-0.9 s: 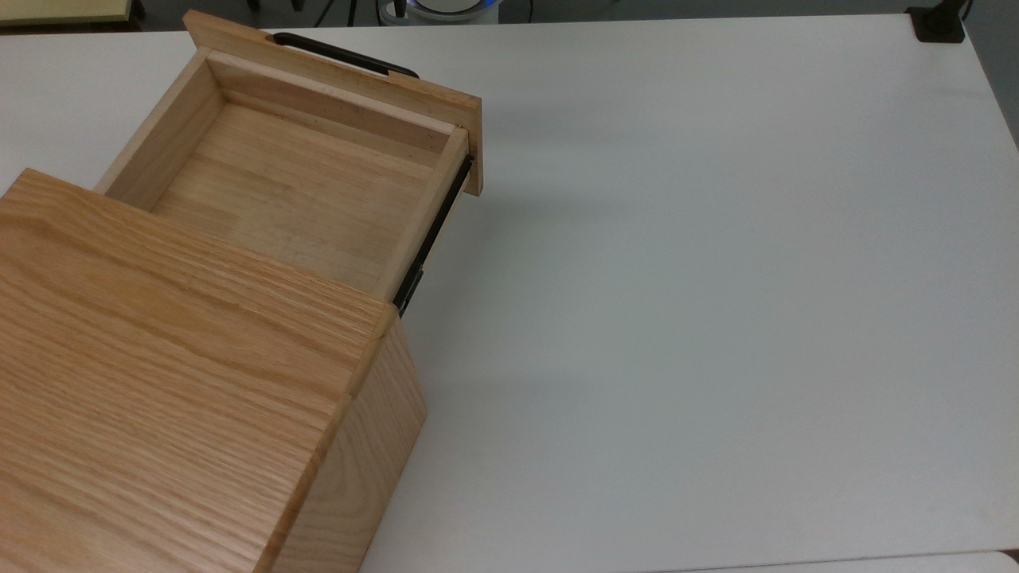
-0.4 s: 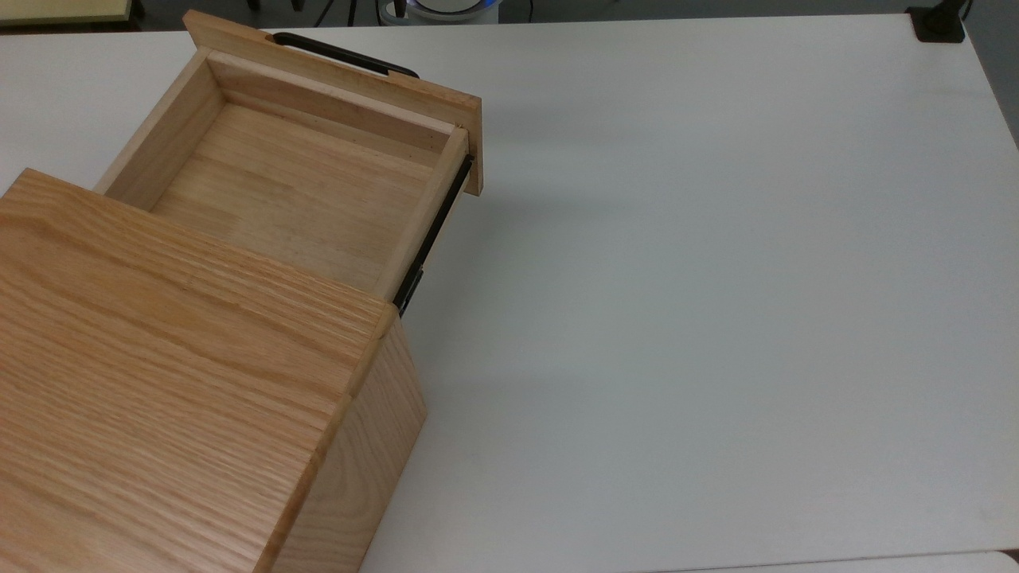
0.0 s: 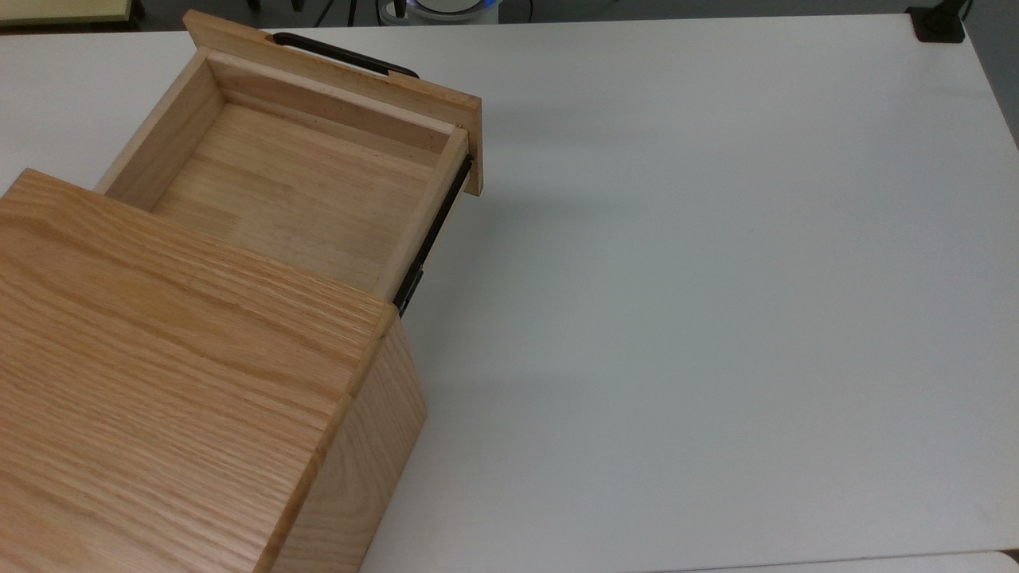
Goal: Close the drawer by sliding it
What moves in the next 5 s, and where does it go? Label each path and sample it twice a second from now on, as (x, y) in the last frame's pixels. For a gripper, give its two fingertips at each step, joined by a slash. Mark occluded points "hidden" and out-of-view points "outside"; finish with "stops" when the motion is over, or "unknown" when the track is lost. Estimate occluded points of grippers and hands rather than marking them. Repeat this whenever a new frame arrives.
wooden drawer with black handle: (298, 178) (298, 178) (298, 178) (291, 189) (261, 238) (196, 340) (176, 370) stops
black robot gripper: (298, 10)/(400, 16) (291, 6)/(393, 5) (301, 27)/(348, 28) (311, 61)/(321, 62) (308, 119)/(317, 121) (242, 210)/(251, 213) (217, 243)/(228, 246) (221, 135)/(275, 169) (325, 17)/(414, 53) (332, 17)/(431, 35) (330, 24)/(431, 32)

